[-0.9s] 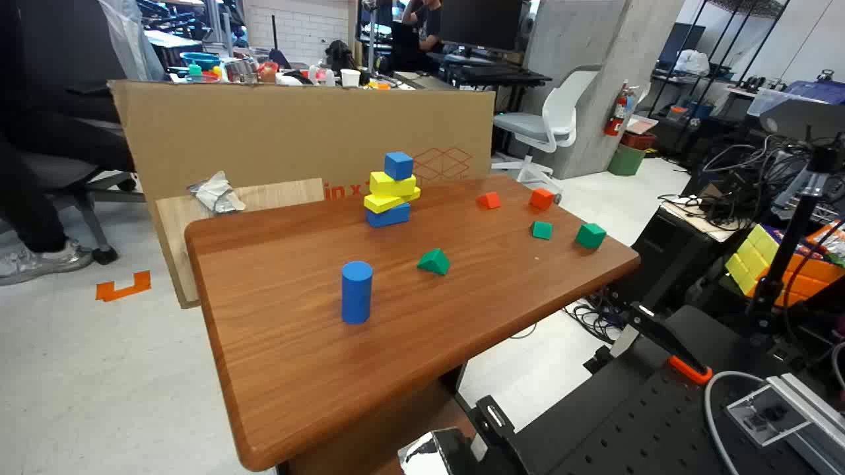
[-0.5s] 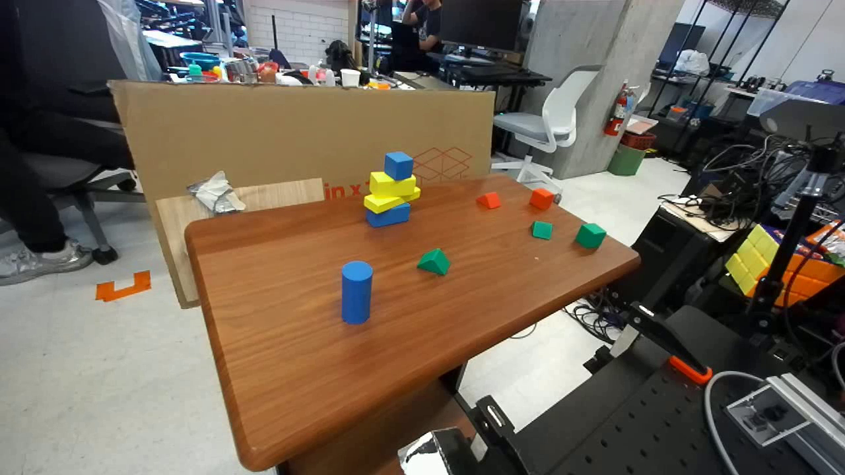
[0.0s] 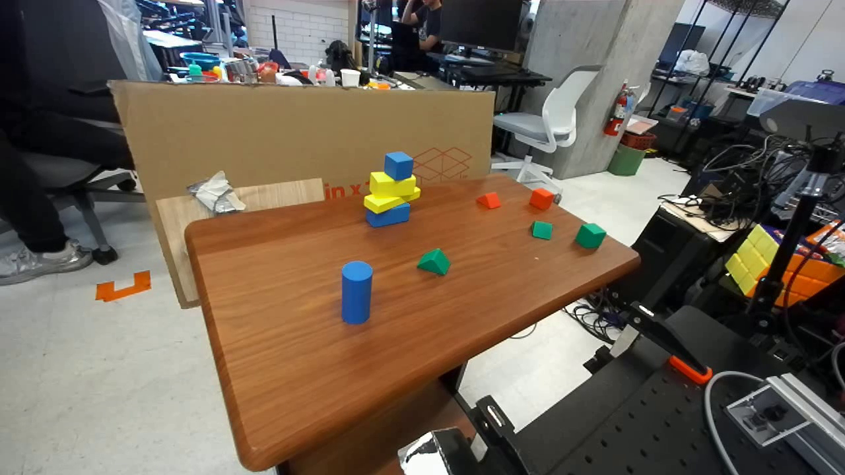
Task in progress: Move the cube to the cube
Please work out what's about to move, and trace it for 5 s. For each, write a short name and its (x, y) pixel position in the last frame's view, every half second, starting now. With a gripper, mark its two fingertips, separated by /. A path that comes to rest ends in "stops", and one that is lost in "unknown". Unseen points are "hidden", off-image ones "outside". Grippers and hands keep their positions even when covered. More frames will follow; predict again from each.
large green cube: (590, 236) (590, 236) (590, 236) (590, 236) (590, 236) (590, 236) (590, 236) (590, 236) (591, 236) (583, 216) (565, 172)
gripper: outside outside (807, 32)/(782, 19) (730, 81)/(702, 81) (685, 120)/(657, 125) (661, 156)/(632, 164) (633, 194)/(600, 201) (611, 221)/(576, 229) (608, 239)/(578, 247) (599, 243)/(587, 247) (598, 208)/(583, 208)

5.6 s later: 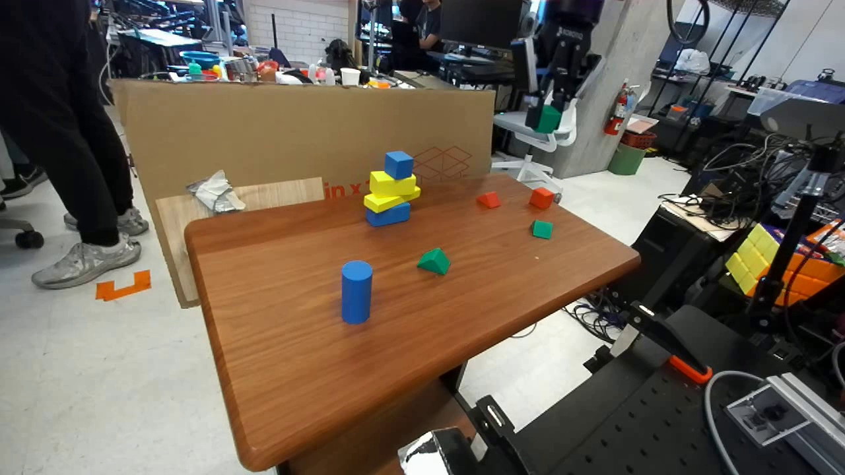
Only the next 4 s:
large green cube: (544, 119) (512, 126) (479, 134) (471, 166) (477, 202) (478, 218) (478, 228) stops
gripper: (551, 130)/(533, 128) (494, 117)/(476, 117) (476, 130)/(459, 132) (476, 174)/(460, 178) (487, 216)/(472, 222) (487, 232)/(473, 238) (487, 230)/(465, 239) (503, 200)/(464, 215) (542, 136)/(499, 146)

